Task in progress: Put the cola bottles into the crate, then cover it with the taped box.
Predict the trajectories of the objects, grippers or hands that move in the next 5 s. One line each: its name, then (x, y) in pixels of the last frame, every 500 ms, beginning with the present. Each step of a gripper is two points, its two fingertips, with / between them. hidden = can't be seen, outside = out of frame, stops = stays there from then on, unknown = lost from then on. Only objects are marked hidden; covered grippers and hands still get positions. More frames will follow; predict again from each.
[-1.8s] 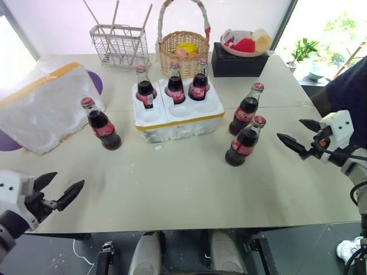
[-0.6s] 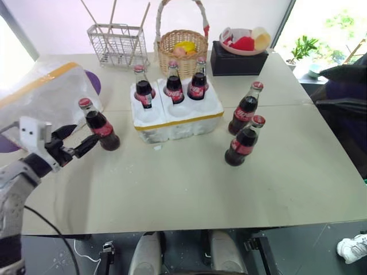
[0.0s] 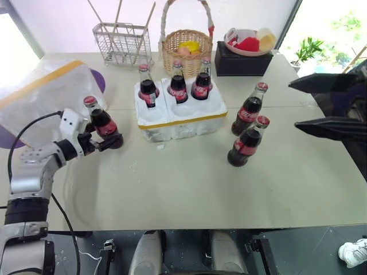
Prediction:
glass cola bottle: (106, 124) (107, 124) (104, 103) (142, 85) (149, 96) (150, 101) (151, 104) (151, 104) (151, 104) (149, 104) (147, 104)
glass cola bottle: (245, 143) (245, 143) (245, 143) (245, 143) (245, 143) (245, 143) (245, 143) (245, 143) (246, 142) (235, 114) (203, 71)
left gripper: (103, 121)/(122, 135) (106, 121)/(121, 129) (108, 100)/(124, 117) (143, 83)/(157, 96) (150, 97)/(161, 110) (139, 84)/(146, 104) (140, 91)/(143, 116) (163, 121)/(166, 148) (167, 118)/(171, 144) (155, 115)/(163, 140) (135, 113)/(149, 134)
right gripper: (288, 85)/(294, 124) (282, 89)/(288, 127) (272, 97)/(276, 134) (268, 102)/(265, 136) (267, 103)/(262, 135) (283, 121)/(274, 146) (288, 138)/(275, 156) (263, 140)/(248, 154) (249, 135)/(234, 146) (230, 109)/(214, 117) (200, 71)/(184, 82)

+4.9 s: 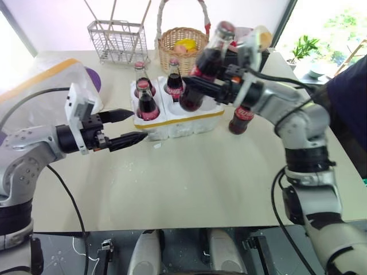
glass cola bottle: (205, 69) (195, 80) (185, 92) (179, 99) stops
glass cola bottle: (247, 111) (247, 111) (247, 111) (247, 111) (247, 109) (248, 108) (237, 99) (219, 97) (205, 95) stops
left gripper: (134, 113)/(148, 134) (138, 112)/(151, 133) (141, 110)/(155, 131) (148, 108)/(160, 130) (151, 109)/(163, 131) (155, 109)/(166, 133) (149, 111)/(161, 133) (142, 111)/(155, 132) (136, 111)/(151, 132) outside outside
right gripper: (198, 68)/(182, 78) (210, 83)/(194, 95) (223, 98)/(206, 112) (241, 116)/(223, 127) (242, 110)/(226, 119) (243, 105)/(229, 111) (232, 97)/(217, 103) (214, 95)/(200, 102) (209, 89)/(194, 99) (242, 75)/(226, 92) (250, 81)/(233, 98)

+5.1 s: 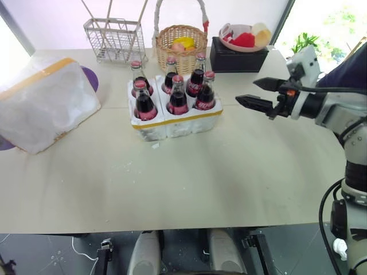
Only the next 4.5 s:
white foam box with yellow tape: (45, 105) (48, 99) (48, 99) (48, 98) (50, 97) (44, 67) (78, 37) (153, 30) (164, 54) (175, 77)
left gripper: outside (9, 126)/(21, 138) (6, 126)/(17, 138) (8, 126)/(17, 138) (22, 126)/(29, 135) (26, 103)/(32, 111) (55, 66)/(60, 74) (105, 42)/(106, 49) (112, 56)/(114, 66) (120, 70)/(122, 83)
right gripper: (252, 82)/(235, 98) (257, 86)/(238, 102) (253, 88)/(237, 108) (251, 89)/(237, 113) (253, 90)/(239, 115) (253, 92)/(239, 118) (254, 93)/(239, 119) (255, 91)/(238, 115) stops

